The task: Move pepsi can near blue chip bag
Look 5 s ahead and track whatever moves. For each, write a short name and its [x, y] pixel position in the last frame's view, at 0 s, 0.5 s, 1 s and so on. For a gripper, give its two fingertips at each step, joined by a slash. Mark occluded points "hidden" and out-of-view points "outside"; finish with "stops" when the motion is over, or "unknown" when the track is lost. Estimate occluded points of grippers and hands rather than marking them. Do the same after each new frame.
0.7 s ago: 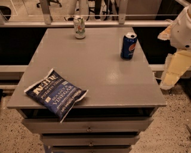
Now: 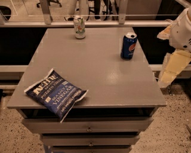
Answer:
blue Pepsi can: [129, 46] [129, 46] [129, 46] [129, 46] [129, 46] [128, 46] [127, 47] [129, 45] [129, 43] [123, 45] [115, 48]
robot gripper: [161, 85]/[158, 36] [150, 78]/[152, 36] [139, 70]/[147, 34] [134, 64]/[145, 32] [127, 59]/[141, 30] [123, 54]/[136, 31] [123, 50]/[131, 38] [125, 48]/[133, 37] [126, 46]/[133, 34] [120, 49]/[128, 35] [113, 52]/[120, 37]

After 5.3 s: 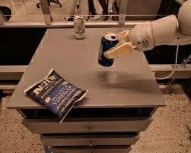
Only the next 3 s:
blue Pepsi can: [108, 50] [93, 58] [86, 63] [80, 69] [76, 72] [75, 73] [77, 74]
robot gripper: [106, 55]/[113, 38] [91, 63]/[97, 45] [84, 69]/[90, 51] [79, 75]/[83, 56] [75, 79]/[79, 59] [74, 84]/[76, 58] [81, 92]/[77, 51]

